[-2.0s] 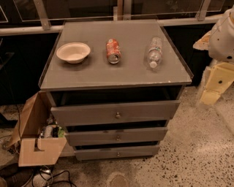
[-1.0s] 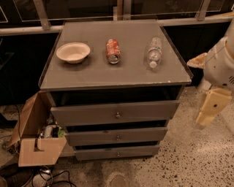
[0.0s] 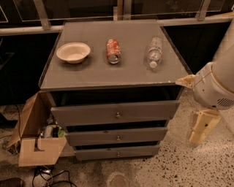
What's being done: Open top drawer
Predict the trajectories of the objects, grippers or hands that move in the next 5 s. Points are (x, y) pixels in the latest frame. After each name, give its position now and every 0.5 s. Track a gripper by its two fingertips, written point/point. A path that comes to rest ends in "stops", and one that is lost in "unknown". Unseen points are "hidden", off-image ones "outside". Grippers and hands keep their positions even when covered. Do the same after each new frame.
robot gripper with yellow fingers: (176, 83)/(192, 145) (167, 100)/(179, 159) (165, 106)/(174, 165) (156, 109)/(162, 164) (141, 102)/(140, 149) (141, 101)/(139, 147) (138, 98)/(134, 141) (142, 97)/(136, 136) (145, 95)/(139, 133) (147, 94)/(141, 130) (146, 92)/(139, 128)

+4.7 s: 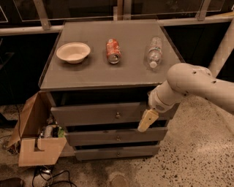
robot gripper with yellow fingers: (147, 94)/(141, 130) (145, 91)/(139, 127) (143, 93)/(138, 129) (141, 97)/(137, 134) (140, 101)/(136, 139) (140, 99)/(136, 137) (141, 96)/(137, 135) (141, 95)/(138, 133) (142, 98)/(139, 136) (144, 102)/(142, 140) (144, 104)/(143, 142)

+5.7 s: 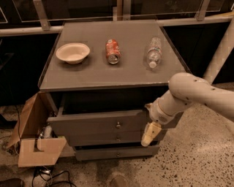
robot gripper with yellow fingers: (145, 106)/(144, 145) (155, 111)/(157, 155) (165, 117)/(170, 166) (157, 110)/(160, 155) (147, 104)/(149, 145) (143, 102)/(144, 141) (139, 103)/(140, 140) (138, 108)/(142, 146) (140, 111)/(146, 149) (142, 113)/(150, 151) (144, 107)/(152, 144)

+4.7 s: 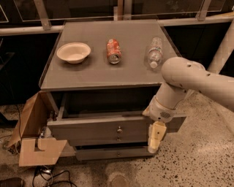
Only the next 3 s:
gray top drawer: (117, 115) (117, 115) (117, 115) (117, 115) (117, 117) (117, 119) (117, 124)
robot gripper with yellow fingers: (143, 114)/(151, 151) (144, 107)/(152, 144) (143, 106)/(151, 141) (143, 107)/(150, 140) (143, 112)/(150, 147) (144, 118)/(153, 155) (146, 126)/(159, 167)

